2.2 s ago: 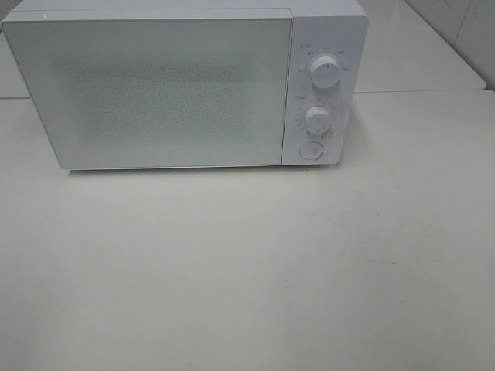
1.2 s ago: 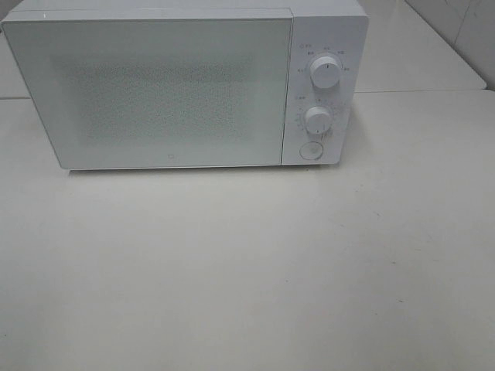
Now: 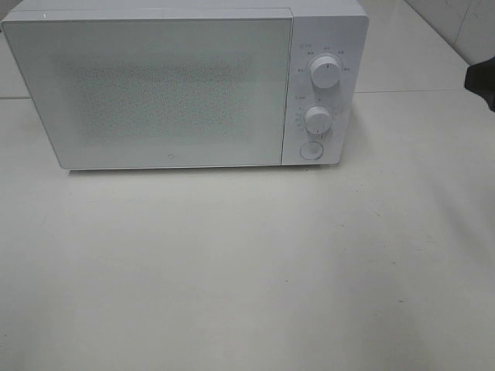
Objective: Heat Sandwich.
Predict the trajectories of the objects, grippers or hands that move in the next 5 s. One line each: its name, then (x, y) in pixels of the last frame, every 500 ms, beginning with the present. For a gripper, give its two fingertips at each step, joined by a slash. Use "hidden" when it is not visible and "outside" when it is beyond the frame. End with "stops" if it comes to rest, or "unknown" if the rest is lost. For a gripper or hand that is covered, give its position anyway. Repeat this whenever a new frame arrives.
black robot gripper: (466, 83)/(469, 68) (443, 101)/(448, 83) (404, 124)/(410, 109) (355, 151)/(362, 142) (325, 166)/(333, 161) (327, 165)/(332, 157) (329, 163)/(330, 153) (327, 173)/(329, 164) (326, 183)/(327, 176) (323, 172)/(324, 165) (309, 162)/(311, 155)

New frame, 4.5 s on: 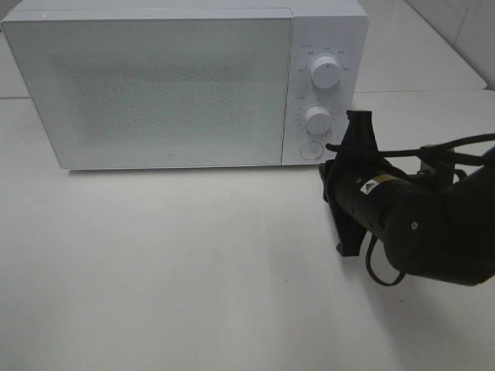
white microwave door: (159, 92) (159, 92) (159, 92) (159, 92) (159, 92) (159, 93) (146, 124) (101, 162) (81, 176) stops
black robot gripper: (323, 172)/(324, 165) (309, 162)/(311, 155) (308, 156)/(309, 150) (310, 155)/(312, 148) (311, 154)/(312, 147) (309, 153)/(311, 146) (308, 152)/(310, 146) (308, 152)/(310, 146) (309, 151)/(310, 145) (315, 146)/(317, 140) (303, 163)/(307, 157)

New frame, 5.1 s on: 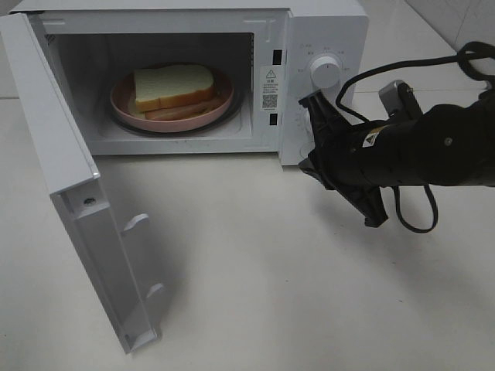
black robot gripper: (300, 168)/(304, 162) (318, 217)/(325, 216) (346, 234)/(353, 235) (362, 241)/(374, 244) (368, 195)/(376, 205) (340, 185)/(353, 209) (310, 165)/(324, 196) (272, 140)/(285, 173) (235, 127)/(246, 159) (210, 121)/(219, 153) (194, 116)/(201, 149)

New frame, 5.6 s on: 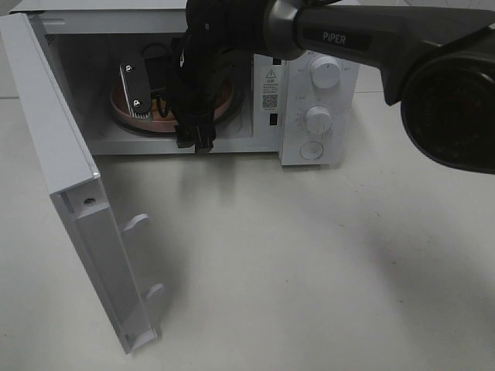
pink plate with sandwich: (172, 98) (172, 98) (171, 98) (166, 100) (160, 101) (165, 112) (173, 118) (183, 122) (205, 134) (233, 148) (274, 162)
black robot gripper: (174, 111)/(180, 144) (169, 110)/(172, 149) (165, 112)/(166, 144) (162, 114)/(162, 137) (159, 115)/(159, 135) (180, 125)/(182, 142) (197, 131)/(199, 148) (213, 137)/(212, 153) (242, 157)/(235, 176) (276, 183)/(265, 205) (312, 206)/(306, 227)

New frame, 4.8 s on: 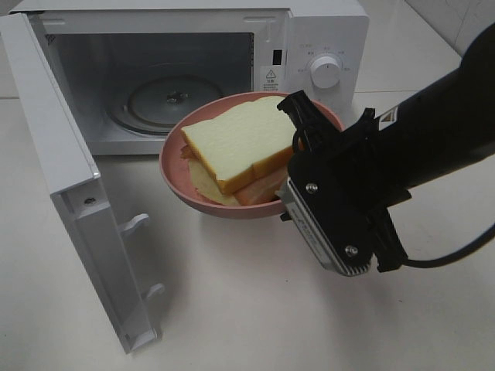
pink plate with sandwich: (251, 155) (309, 171) (372, 188) (436, 185) (466, 177) (484, 172) (489, 185) (492, 203) (492, 226) (492, 244) (491, 256)
black robot gripper: (295, 195)/(283, 216) (336, 222)/(341, 242) (391, 247)/(401, 267) (447, 239)/(450, 263) (475, 225)/(476, 246) (491, 214)/(491, 231) (488, 218)/(487, 234) (485, 230)/(483, 245) (478, 244)/(476, 259) (470, 257)/(468, 271) (466, 267)/(462, 282)

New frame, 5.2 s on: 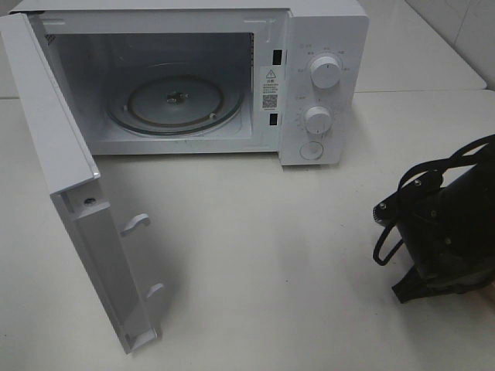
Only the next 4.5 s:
black robot gripper: (464, 271)/(459, 287) (464, 267)/(447, 292) (465, 260)/(431, 298) (471, 241)/(438, 275) (489, 232)/(464, 258) outside outside outside outside outside

